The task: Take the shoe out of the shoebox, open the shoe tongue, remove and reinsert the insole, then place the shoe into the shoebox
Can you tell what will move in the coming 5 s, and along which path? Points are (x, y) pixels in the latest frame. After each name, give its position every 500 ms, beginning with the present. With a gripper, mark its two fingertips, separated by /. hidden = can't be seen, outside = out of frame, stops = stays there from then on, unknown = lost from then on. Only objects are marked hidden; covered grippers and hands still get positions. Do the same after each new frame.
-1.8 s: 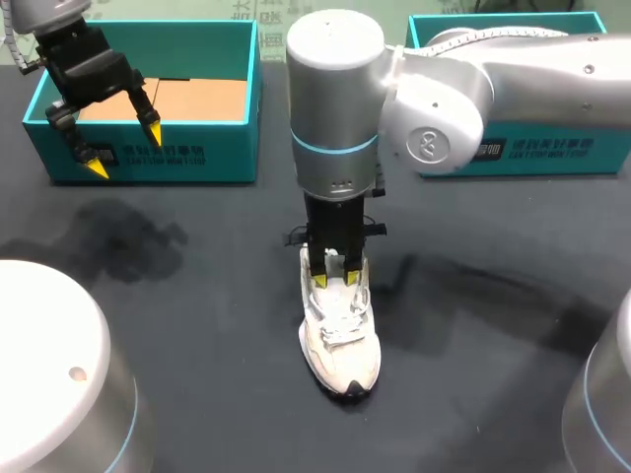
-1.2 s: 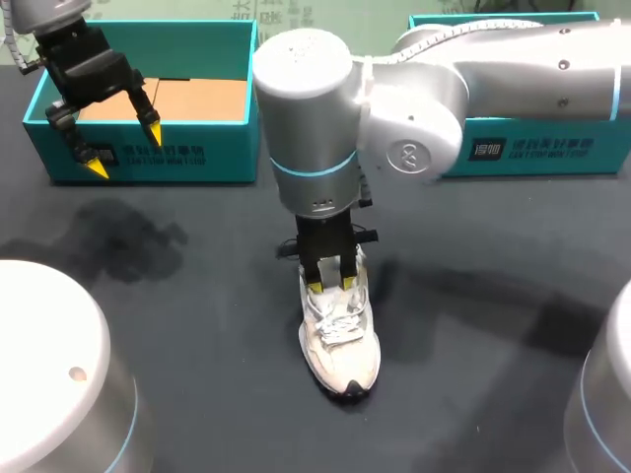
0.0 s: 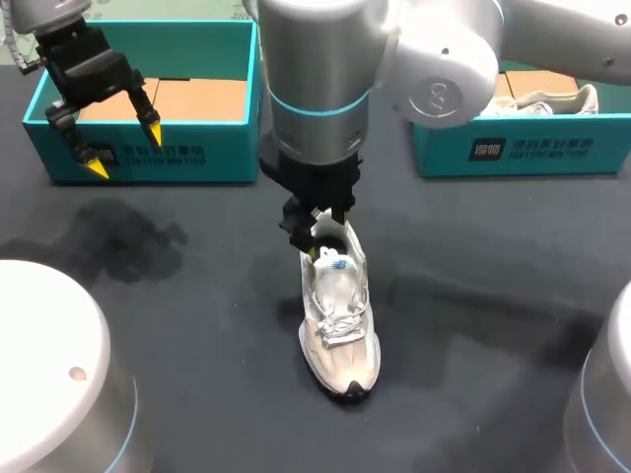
white sneaker: (339, 310) (339, 310) (339, 310) (339, 310) (339, 310) (339, 310) (339, 310) (342, 305) (354, 276) (367, 248) (387, 220)
robot's right gripper: (310, 251)/(336, 224) (316, 264)/(328, 215) (339, 247)/(344, 196) (336, 227)/(337, 178) (332, 231)/(331, 187) (328, 239)/(325, 197) (331, 247)/(329, 208) (328, 243)/(328, 225) (328, 236)/(328, 227) (357, 185)/(357, 175) (379, 147)/(379, 137)

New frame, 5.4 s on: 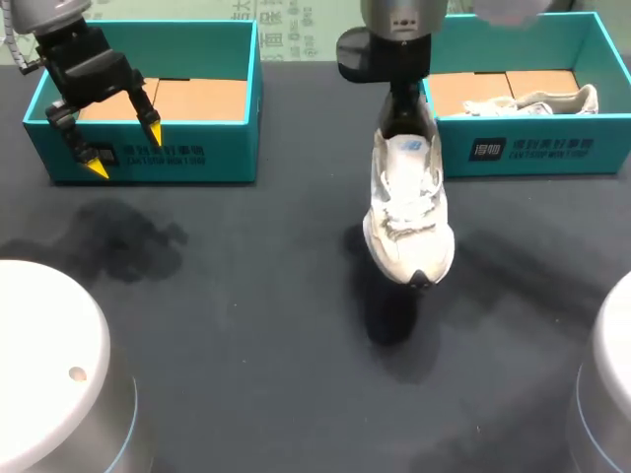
white sneaker: (408, 199) (440, 160) (468, 120) (493, 76) (517, 44) (527, 30) (538, 18) (538, 19) (534, 14) (526, 12) (519, 24)
robot's right gripper: (405, 121)/(405, 111) (452, 64)/(451, 55) (458, 59)/(458, 49) (487, 9)/outside outside outside outside outside outside outside (597, 12)/(608, 9)

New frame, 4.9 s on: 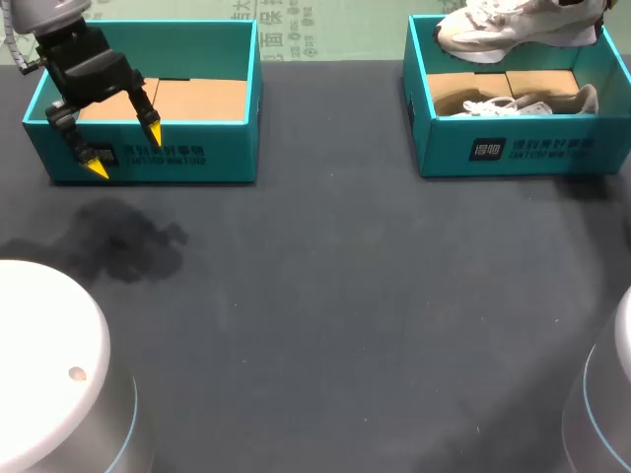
white sneaker: (519, 24) (521, 28) (512, 47) (510, 51) (508, 60) (507, 69) (506, 76) stops
robot's right gripper: (599, 7)/(611, 4) (597, 13)/(608, 10) (584, 40)/(594, 38) (583, 43)/(593, 41) (580, 55)/(590, 54) (575, 69)/(585, 68) (572, 79)/(582, 78) (567, 84)/(577, 83) (563, 82)/(579, 82) (555, 73)/(585, 71) (547, 46)/(592, 43)

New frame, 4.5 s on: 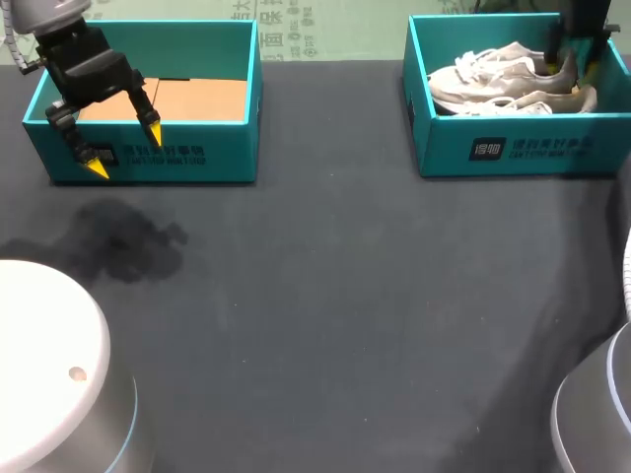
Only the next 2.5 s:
robot's left gripper: (153, 144)/(108, 174) (153, 144)/(108, 174) (153, 144)/(108, 174) (153, 144)/(108, 174) (153, 144)/(108, 174) (120, 125)/(93, 157)
robot's right gripper: (555, 73)/(585, 71) (547, 46)/(592, 43) (535, 30)/(582, 28) (511, 30)/(562, 28) (492, 46)/(545, 45) (494, 51)/(547, 51)

